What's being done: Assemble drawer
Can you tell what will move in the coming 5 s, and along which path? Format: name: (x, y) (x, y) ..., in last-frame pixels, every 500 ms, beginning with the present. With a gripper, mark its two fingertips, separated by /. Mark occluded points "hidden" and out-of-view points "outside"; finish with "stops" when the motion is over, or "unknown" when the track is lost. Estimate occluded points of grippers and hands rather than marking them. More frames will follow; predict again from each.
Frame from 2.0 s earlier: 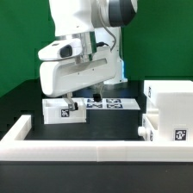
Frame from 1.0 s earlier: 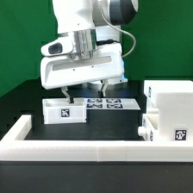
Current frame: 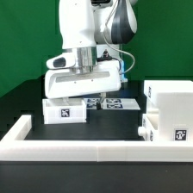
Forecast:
white drawer with knob: (64, 110) (68, 110) (75, 111) (95, 108) (112, 104) (106, 105) (110, 106) (113, 108) (117, 109) (121, 110) (124, 111)
gripper: (73, 113)/(96, 110) (81, 112)/(89, 111) (88, 112)/(90, 111) (110, 110)/(112, 109) (125, 103)/(126, 103) (110, 102)/(111, 102) (103, 103)/(103, 103) (102, 107)/(102, 106) (104, 107)/(104, 106) (108, 107)/(108, 107) (113, 108)/(113, 108)

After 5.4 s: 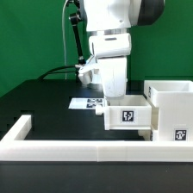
white drawer with knob: (126, 112) (131, 112) (133, 112) (134, 113) (133, 113) (135, 113) (140, 113) stops
gripper: (115, 111)/(114, 110) (119, 110)/(119, 110) (122, 111)/(122, 110) (123, 111)/(123, 110) (122, 111)/(122, 110) (121, 111)/(121, 110) (128, 110)/(128, 110) (128, 112)/(127, 109) (133, 102)/(129, 94) (110, 88)/(109, 81) (99, 100)/(99, 91)

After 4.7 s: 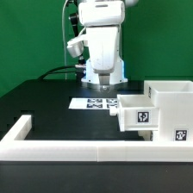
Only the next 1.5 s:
white drawer with knob: (140, 113) (140, 113) (145, 113) (154, 112)
gripper: (106, 90)/(105, 82) (100, 111)/(99, 100) (120, 121)/(116, 109) (129, 121)/(125, 108)

